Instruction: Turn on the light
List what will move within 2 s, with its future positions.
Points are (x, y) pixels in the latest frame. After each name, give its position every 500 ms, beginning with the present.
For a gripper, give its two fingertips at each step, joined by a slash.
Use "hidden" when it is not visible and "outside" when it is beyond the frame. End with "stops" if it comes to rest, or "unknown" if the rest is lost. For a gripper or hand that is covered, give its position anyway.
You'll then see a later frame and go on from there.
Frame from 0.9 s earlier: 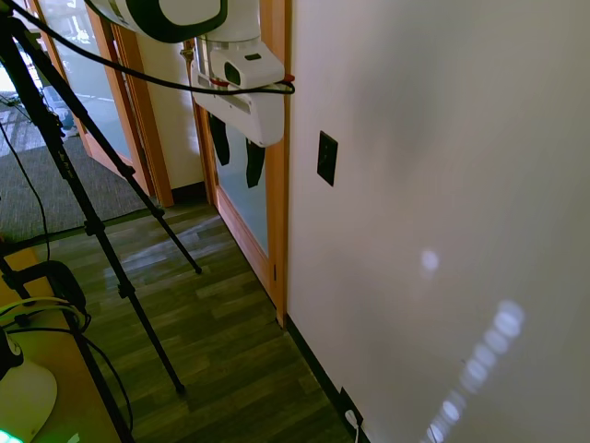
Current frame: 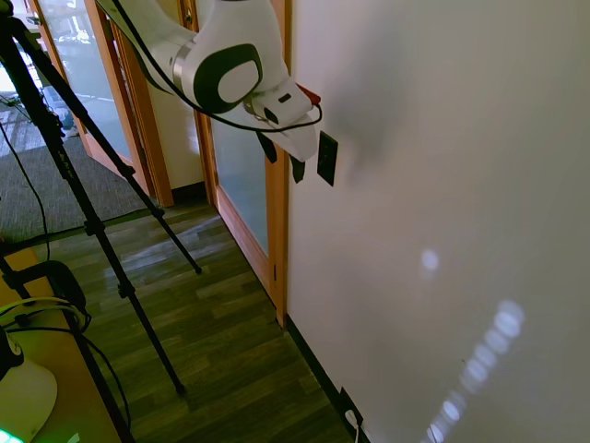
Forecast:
robot gripper: (274, 162)/(298, 183) (290, 163)/(311, 181) (307, 164)/(323, 178) (318, 164)/(330, 175) (321, 165)/(327, 170)

